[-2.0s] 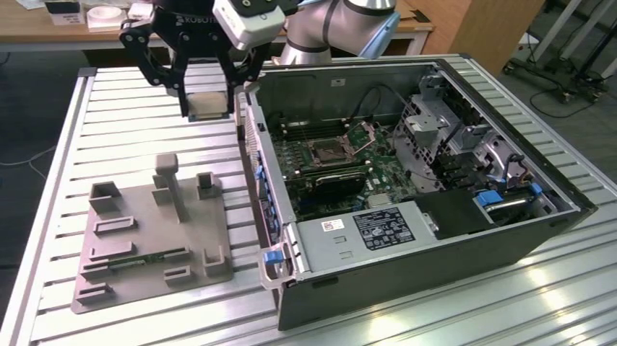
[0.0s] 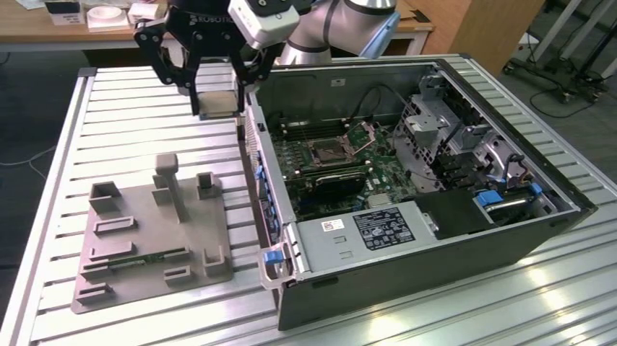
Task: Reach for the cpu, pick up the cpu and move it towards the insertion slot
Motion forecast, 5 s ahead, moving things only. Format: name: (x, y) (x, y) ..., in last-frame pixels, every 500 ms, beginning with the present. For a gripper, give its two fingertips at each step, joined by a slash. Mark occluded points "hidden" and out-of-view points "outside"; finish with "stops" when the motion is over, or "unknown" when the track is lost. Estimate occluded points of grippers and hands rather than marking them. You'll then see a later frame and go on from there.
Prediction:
square silver CPU: (218, 105) (221, 104) (224, 104) (228, 103) (231, 103) (234, 102) (238, 102) (241, 102) (243, 102) (247, 101) (249, 101)
black Robotiq gripper: (196, 114)/(241, 111) (199, 114)/(244, 111) (202, 113)/(247, 110) (206, 113)/(250, 110) (209, 113)/(253, 109) (212, 113)/(257, 109) (216, 112)/(260, 109) (219, 111)/(263, 109) (221, 111)/(266, 108) (225, 111)/(268, 108) (228, 110)/(271, 108)

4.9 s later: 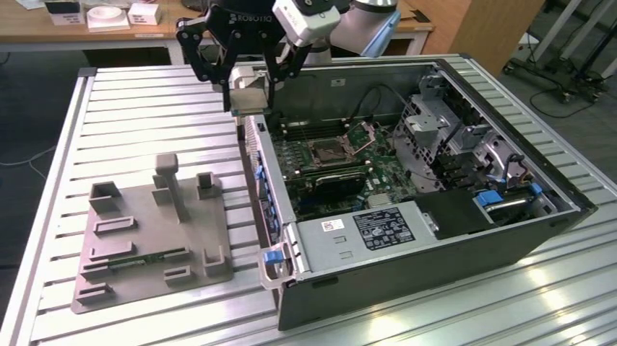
square silver CPU: (249, 101) (251, 100) (254, 100) (257, 100) (260, 100) (262, 99) (264, 99) (267, 99) (271, 98) (276, 97) (282, 96)
black Robotiq gripper: (228, 111)/(271, 108) (230, 110)/(273, 107) (233, 110)/(276, 106) (236, 110)/(279, 106) (239, 109)/(281, 106) (241, 109)/(284, 106) (242, 109)/(285, 106) (245, 108)/(288, 105) (250, 108)/(292, 105) (255, 107)/(297, 104) (261, 106)/(302, 103)

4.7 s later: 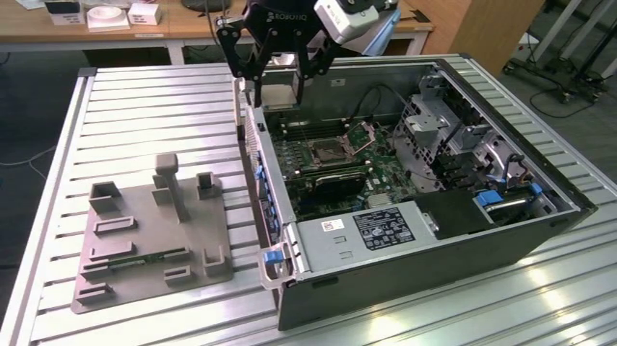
square silver CPU: (279, 97) (283, 96) (288, 95) (292, 94) (296, 94) (300, 94) (304, 93) (308, 93) (312, 92) stops
black Robotiq gripper: (257, 107)/(299, 104) (263, 106)/(304, 103) (268, 105)/(308, 102) (272, 104)/(313, 101) (276, 103)/(317, 101) (280, 102)/(320, 101) (284, 102)/(324, 100) (288, 101)/(327, 99) (292, 101)/(331, 98) stops

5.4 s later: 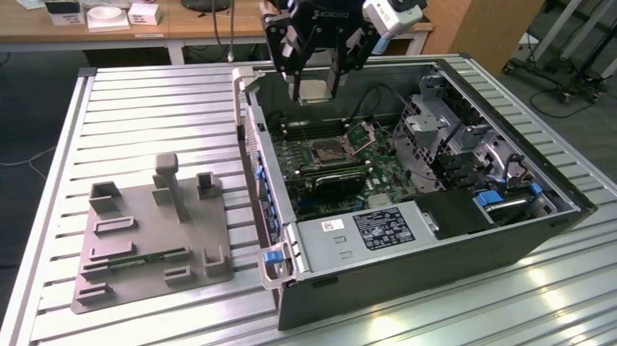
square silver CPU: (314, 91) (318, 89) (322, 87) (325, 84) (325, 81) (325, 79) (326, 77) (326, 75) (326, 73) (326, 70) (328, 67)
black Robotiq gripper: (295, 100)/(334, 97) (299, 98)/(337, 95) (303, 95)/(340, 92) (307, 92)/(343, 89) (307, 90)/(343, 87) (307, 88)/(343, 85) (308, 86)/(343, 83) (308, 84)/(343, 81) (308, 82)/(343, 79) (309, 78)/(343, 76) (311, 75)/(344, 73)

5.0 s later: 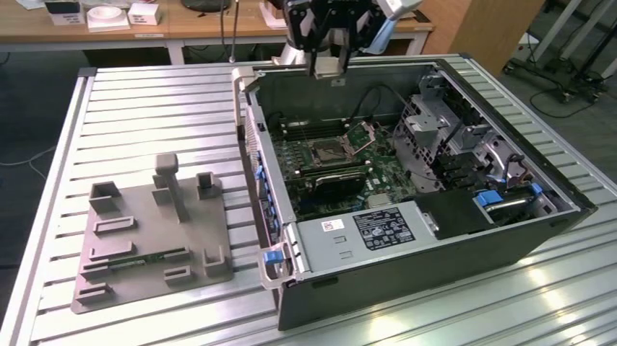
square silver CPU: (328, 67) (331, 64) (333, 62) (336, 62) (337, 62) (339, 61) (341, 61) (342, 59) (341, 56) stops
black Robotiq gripper: (311, 75)/(344, 73) (315, 72)/(347, 70) (318, 70)/(349, 68) (320, 69)/(352, 67) (321, 69)/(353, 67) (323, 69)/(355, 67) (326, 68)/(357, 67) (327, 67)/(357, 65) (326, 64)/(355, 62) stops

